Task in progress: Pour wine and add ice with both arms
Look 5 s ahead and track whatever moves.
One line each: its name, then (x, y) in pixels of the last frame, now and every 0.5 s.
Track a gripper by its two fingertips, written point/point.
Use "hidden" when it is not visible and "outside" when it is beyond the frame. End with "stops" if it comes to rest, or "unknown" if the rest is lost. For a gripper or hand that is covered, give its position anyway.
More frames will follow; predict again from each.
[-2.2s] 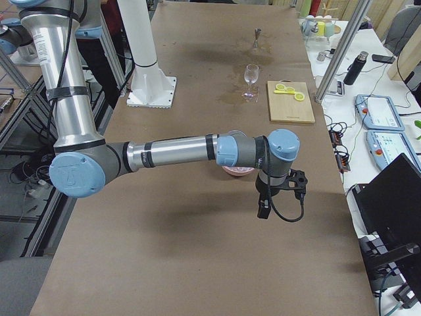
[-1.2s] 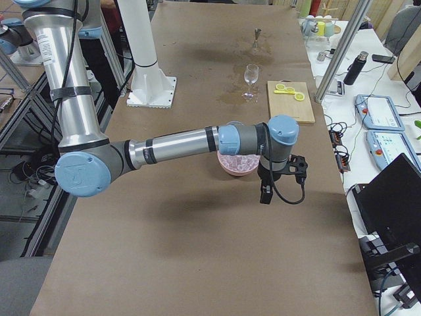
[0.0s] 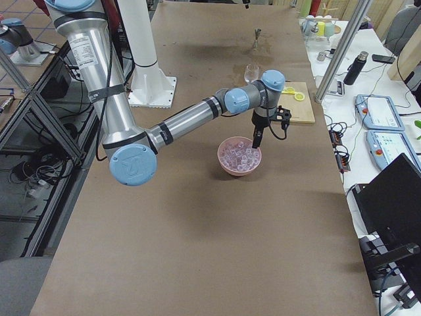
robot's left gripper: (249, 3)/(248, 8) (251, 10)/(250, 16) (253, 18)/(252, 23) (251, 28)/(250, 33) (252, 29)/(251, 35) (254, 32)/(253, 38) (255, 32)/(255, 38) (256, 34)/(255, 40) (255, 35)/(254, 41) stops
robot's right gripper: (256, 132)/(254, 148) (248, 139)/(246, 154) (244, 141)/(243, 155) (242, 146)/(241, 158) (240, 146)/(240, 157) (239, 147)/(239, 158) (240, 148)/(239, 159) (239, 150)/(239, 160) stops

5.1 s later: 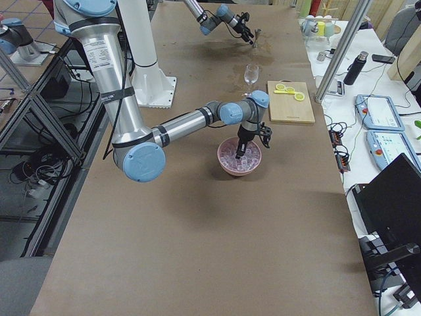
clear ice cube: (238, 159) (238, 158) (238, 158) (239, 156) (241, 153) (243, 149) (247, 143) (250, 137) (252, 133) (254, 129) (257, 127)
robot's right gripper: (238, 153)/(238, 159) (238, 155)/(237, 159) (238, 154)/(238, 158) (239, 152)/(238, 155) (240, 149)/(240, 152) (245, 144)/(245, 148) (248, 139)/(247, 143) (251, 131)/(250, 135) (253, 127)/(252, 130) (255, 126)/(254, 129) (257, 124)/(257, 127)

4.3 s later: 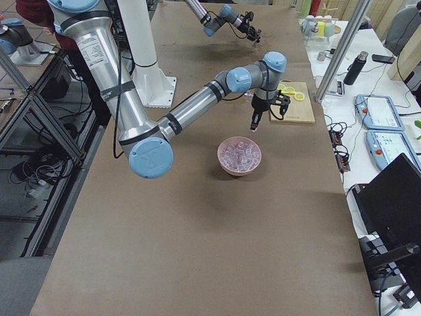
steel jigger: (257, 38) (257, 37) (258, 36) (260, 34) (264, 33) (268, 32) (267, 35) (266, 38) (264, 41) (262, 42) (261, 44)
clear ice cube: (253, 130) (256, 128) (259, 126) (261, 122) (263, 116) (265, 111) (266, 112) (267, 114) (267, 116) stops
robot's left gripper: (260, 38)/(260, 42) (260, 38)/(260, 41) (261, 38)/(261, 39) (264, 36)/(263, 38) (273, 35)/(272, 37) (280, 37)/(280, 38) (280, 46)/(279, 47) (275, 50)/(274, 51) (273, 48)/(271, 50) (270, 52)/(268, 54) (269, 53)/(267, 55)
robot's right gripper: (254, 126)/(253, 129) (256, 125)/(256, 129) (258, 122)/(258, 126) (261, 116)/(261, 119) (263, 110)/(263, 114) (265, 106)/(265, 109) (267, 106)/(267, 109) (267, 109)/(267, 113) (266, 112)/(266, 115) stops

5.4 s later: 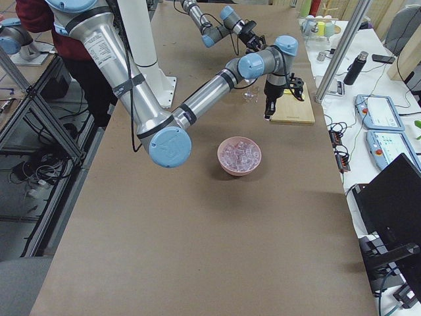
steel jigger: (261, 45) (260, 46) hidden hidden hidden hidden (258, 56) stops
clear ice cube: (267, 119) (266, 119) (265, 116) (263, 112) (264, 106) (266, 95) (270, 86) (276, 78) (279, 72) (276, 69) (273, 68)
robot's right gripper: (267, 115)/(267, 118) (266, 114)/(266, 118) (264, 112)/(264, 116) (262, 110)/(262, 113) (264, 102)/(263, 105) (266, 92)/(266, 95) (271, 82)/(271, 85) (278, 73)/(278, 76) (280, 69)/(279, 71) (276, 66)/(275, 69) (273, 63)/(272, 66)

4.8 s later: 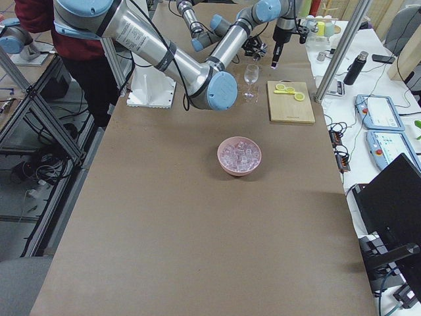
steel jigger: (259, 54) (254, 55) (256, 47) (259, 39) hidden hidden hidden hidden hidden hidden hidden
clear ice cube: (274, 68) (272, 67) (268, 64) (265, 61) (262, 61) (259, 62) (256, 64) (254, 69) (253, 75) (251, 79) (251, 79)
robot's left gripper: (266, 52)/(264, 55) (261, 54)/(260, 57) (264, 50)/(262, 53) (274, 43)/(272, 46) (277, 36)/(275, 38) (273, 30)/(272, 32) (270, 29)/(269, 30) (264, 27)/(262, 28) (261, 31)/(260, 33) (259, 37)/(258, 39) (260, 39)/(259, 40)
robot's right gripper: (274, 64)/(273, 67) (272, 64)/(271, 66) (272, 63)/(271, 66) (266, 58)/(266, 61) (264, 58)/(264, 61) (259, 61)/(259, 63) (256, 61)/(256, 63) (256, 61)/(256, 64) (264, 55)/(264, 64) (271, 83)/(273, 95) (282, 123)/(287, 140)

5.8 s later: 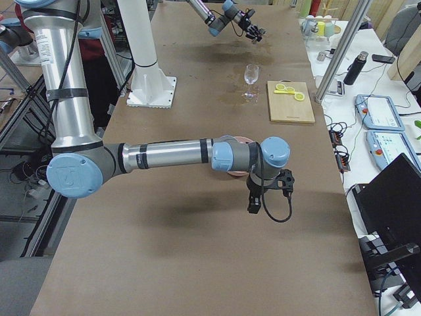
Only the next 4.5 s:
robot's left gripper: (262, 39)/(260, 41) (262, 39)/(261, 41) (262, 39)/(260, 41) (262, 39)/(260, 41) (262, 39)/(259, 42) (262, 38)/(259, 42) (261, 35)/(256, 41) (262, 26)/(258, 32) (263, 9)/(261, 13) outside
robot's right gripper: (251, 187)/(250, 209) (244, 197)/(243, 219) (243, 203)/(240, 226) (243, 204)/(240, 227) (243, 204)/(240, 228) (243, 204)/(240, 227) (244, 203)/(240, 227) (245, 202)/(242, 225) stops

